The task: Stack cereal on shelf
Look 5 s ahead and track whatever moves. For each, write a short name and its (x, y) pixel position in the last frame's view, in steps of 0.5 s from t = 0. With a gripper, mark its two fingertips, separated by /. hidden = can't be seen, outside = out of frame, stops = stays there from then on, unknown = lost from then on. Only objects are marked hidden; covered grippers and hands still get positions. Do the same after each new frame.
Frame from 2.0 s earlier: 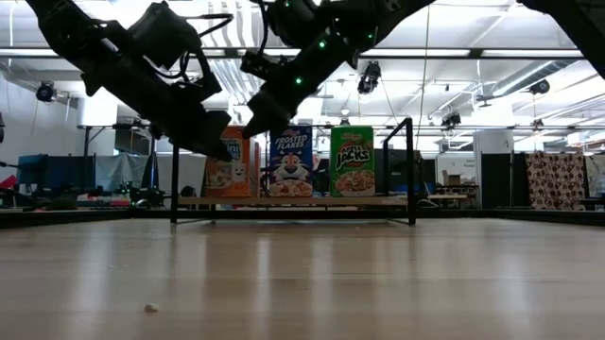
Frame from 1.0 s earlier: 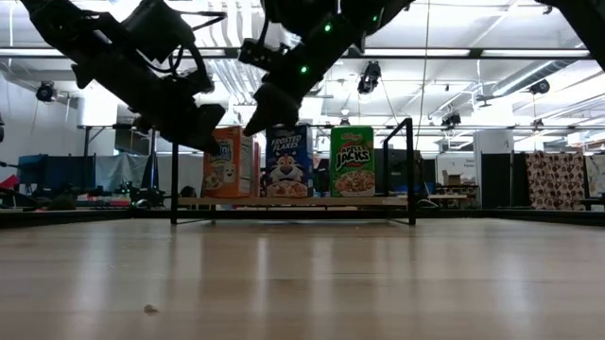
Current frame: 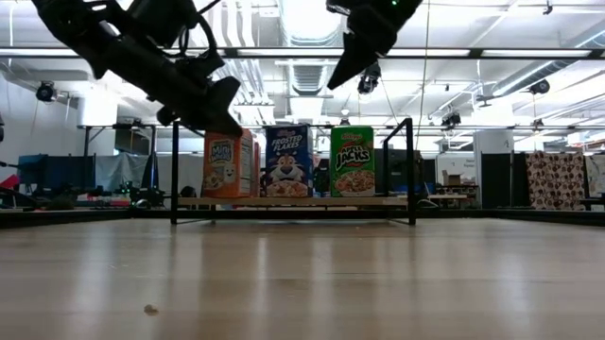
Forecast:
robot's left gripper: (239, 133)/(239, 133) (254, 138)/(254, 138) (256, 108)/(256, 108) (207, 74)/(207, 74) (207, 100)/(207, 100) (215, 120)/(215, 120) (216, 127)/(216, 127) (217, 127)/(217, 127) (211, 105)/(211, 105) (174, 53)/(174, 53) (153, 66)/(153, 66)
robot's right gripper: (328, 89)/(328, 89) (334, 95)/(334, 95) (323, 99)/(324, 99) (294, 76)/(294, 76) (261, 89)/(261, 89) (242, 111)/(242, 111) (241, 127)/(241, 127) (242, 126)/(243, 126) (247, 109)/(247, 109) (290, 74)/(290, 74) (357, 63)/(357, 63)

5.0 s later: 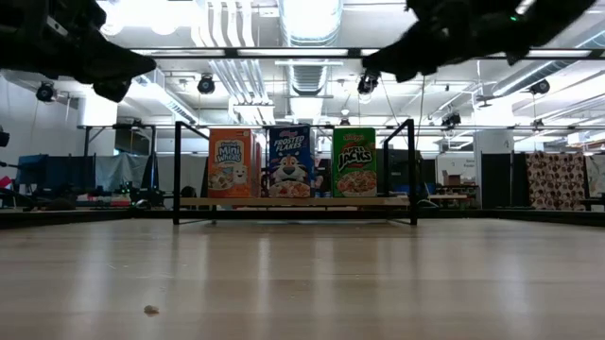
robot's left gripper: (153, 66)/(153, 66) (152, 67)/(152, 67) (152, 52)/(152, 52) (152, 52)/(152, 52) (152, 53)/(152, 53) (152, 67)/(152, 67) (158, 76)/(158, 76) stops
robot's right gripper: (357, 63)/(357, 63) (354, 79)/(354, 79) (310, 121)/(310, 121) (306, 133)/(306, 133) (310, 139)/(310, 139) (353, 116)/(353, 116) (427, 73)/(427, 73) (468, 44)/(468, 44) (487, 32)/(487, 32) (484, 63)/(484, 63) (484, 67)/(484, 67)

